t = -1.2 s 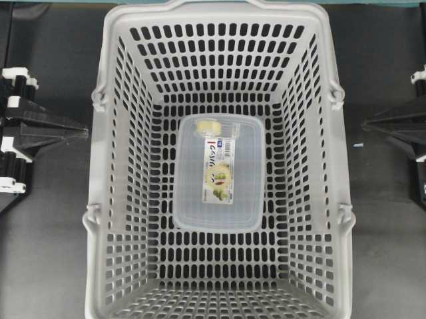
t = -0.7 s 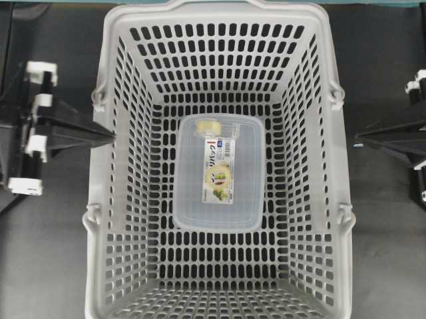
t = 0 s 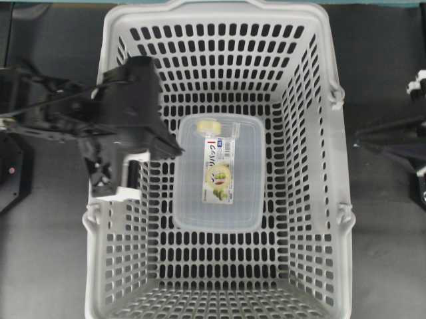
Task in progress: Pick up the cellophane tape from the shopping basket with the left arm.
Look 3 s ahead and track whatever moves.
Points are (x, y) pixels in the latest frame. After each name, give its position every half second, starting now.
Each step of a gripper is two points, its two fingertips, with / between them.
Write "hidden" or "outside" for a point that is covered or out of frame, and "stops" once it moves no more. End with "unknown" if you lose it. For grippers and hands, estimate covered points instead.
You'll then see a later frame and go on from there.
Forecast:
robot's left gripper: (180, 149)/(179, 154) (201, 151)/(200, 161) (217, 143)/(214, 194) (225, 154)/(219, 201) (221, 158)/(215, 203) (219, 166)/(215, 193) (220, 165)/(215, 192)
robot's right gripper: (372, 148)/(369, 125) (377, 168)/(369, 110) (379, 171)/(370, 113) (383, 171)/(373, 112) stops

